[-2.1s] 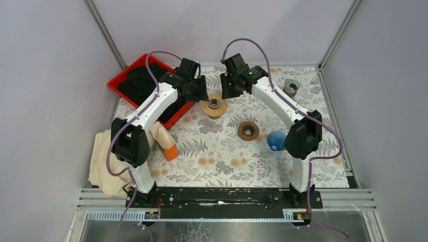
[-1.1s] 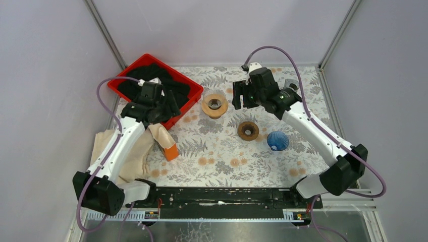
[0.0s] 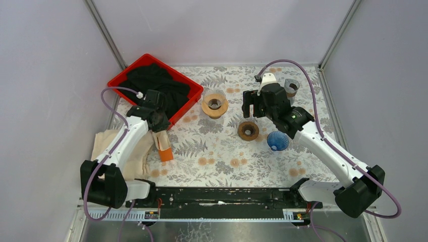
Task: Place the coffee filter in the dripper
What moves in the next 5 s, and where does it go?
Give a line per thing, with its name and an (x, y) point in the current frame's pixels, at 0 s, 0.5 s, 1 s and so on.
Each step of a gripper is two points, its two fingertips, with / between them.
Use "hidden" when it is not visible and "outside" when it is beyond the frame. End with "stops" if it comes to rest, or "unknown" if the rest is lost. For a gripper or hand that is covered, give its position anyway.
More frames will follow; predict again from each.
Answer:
white paper coffee filter: hidden hidden hidden hidden hidden hidden hidden hidden (176, 116) (186, 105) (198, 105)
orange box of filters: (163, 144) (167, 142) (171, 141) (174, 140) stops
robot's left gripper: (166, 128)/(166, 128) (175, 124)/(175, 124) (179, 125)/(182, 125) (173, 122)/(181, 121) (172, 127)/(175, 127) (172, 131)/(176, 131) (174, 132)/(174, 132) (173, 127)/(173, 127) (172, 107)/(172, 107) (185, 97)/(185, 97) (195, 93)/(195, 93)
robot's right gripper: (243, 107)/(261, 104) (243, 107)/(261, 104) (242, 108)/(260, 104) (242, 109)/(260, 105) (243, 109)/(262, 106) (244, 109)/(262, 105) (244, 109)/(262, 105) (243, 109)/(261, 106) (237, 107)/(254, 102) (221, 102)/(237, 94) (206, 106)/(220, 97)

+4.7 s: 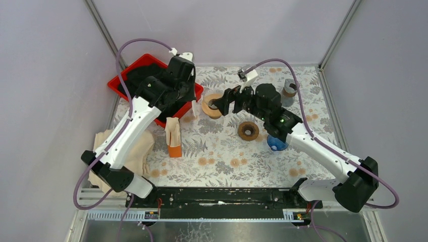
white paper coffee filter: (195, 105) (201, 105) (203, 105) (204, 106) (205, 108) (207, 108) (210, 106) (213, 104) (214, 103) stops
robot's left gripper: (191, 94)/(191, 94) (197, 93)/(197, 93) (199, 95)/(199, 95) (199, 95)/(199, 95) (201, 99)/(201, 99) (200, 98)/(200, 98) (195, 103)/(202, 103) (193, 103)/(206, 103) (200, 102)/(211, 102) (207, 103)/(207, 103) (203, 99)/(203, 99)
robot's right gripper: (213, 101)/(228, 93) (203, 105)/(216, 97) (203, 103)/(215, 98) (209, 99)/(218, 96) (208, 100)/(217, 96) (210, 102)/(215, 100) (213, 101)/(213, 101) (216, 104)/(216, 104) (217, 104)/(217, 104) (219, 104)/(219, 104) (223, 101)/(223, 101)

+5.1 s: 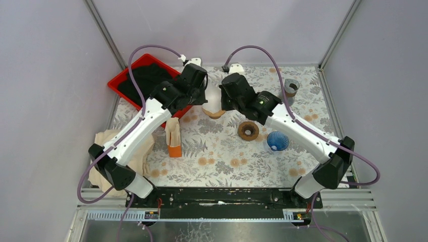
robot's left gripper: (201, 97)/(201, 97) (200, 96)/(200, 96) (203, 95)/(203, 95) (203, 94)/(204, 94) (198, 93)/(205, 93) (194, 95)/(201, 94) stops
robot's right gripper: (223, 100)/(223, 100) (227, 94)/(227, 94) (225, 96)/(226, 96) (223, 94)/(226, 94) (224, 93)/(231, 91) (227, 91)/(235, 90) (224, 92)/(233, 91) (220, 92)/(232, 90) (221, 94)/(232, 92) (221, 98)/(232, 95) (219, 99)/(232, 96)

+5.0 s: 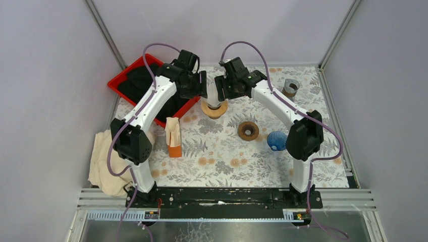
grey glass carafe: (289, 92) (289, 92) (289, 92) (289, 92) (289, 93) (288, 94) (287, 94) (287, 95) (284, 97) (271, 105) (259, 112)
robot's left gripper: (192, 97)/(205, 96) (192, 93)/(205, 92) (192, 94)/(206, 93) (186, 92)/(203, 90) (169, 100)/(188, 98) (157, 102)/(177, 100) stops
robot's right gripper: (219, 99)/(231, 96) (218, 98)/(231, 94) (217, 95)/(231, 92) (225, 88)/(242, 85) (248, 89)/(266, 88) (277, 80)/(292, 82) (282, 82)/(291, 83) (284, 83)/(285, 84) (285, 86)/(285, 86) (271, 92)/(271, 92) (260, 102)/(260, 102)

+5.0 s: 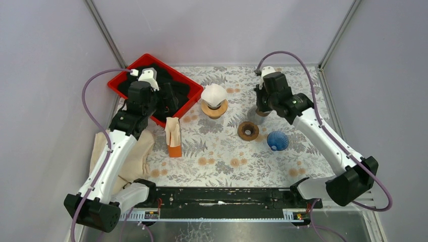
grey glass carafe: (258, 113) (242, 132) (230, 142) (227, 145) stops
robot's left gripper: (157, 102)/(176, 99) (156, 102)/(175, 99) (155, 102)/(174, 99) (154, 102)/(173, 99) (154, 102)/(173, 99) (154, 102)/(173, 99) (155, 102)/(174, 99) (159, 107)/(178, 104) (161, 110)/(179, 108) stops
robot's right gripper: (259, 103)/(259, 103) (240, 125)/(240, 125) (225, 137)/(225, 137) (221, 140)/(221, 140) (221, 145)/(221, 145) (219, 150)/(223, 144) (214, 140)/(224, 130) (240, 122)/(253, 116) (253, 123)/(266, 121) (251, 128)/(262, 126) (252, 131)/(258, 130)

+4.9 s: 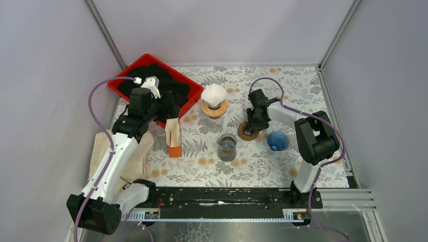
dark wooden ring: (248, 131) (250, 129) (246, 123) (237, 132) (230, 138) stops
robot's right gripper: (252, 131)/(259, 130) (255, 129)/(261, 128) (251, 123)/(258, 121) (241, 131)/(247, 128) (234, 137)/(241, 133) (233, 138)/(239, 135) (231, 138)/(238, 134) (230, 136)/(242, 131) (249, 131)/(264, 129) (273, 136)/(287, 139) (285, 141)/(294, 146)

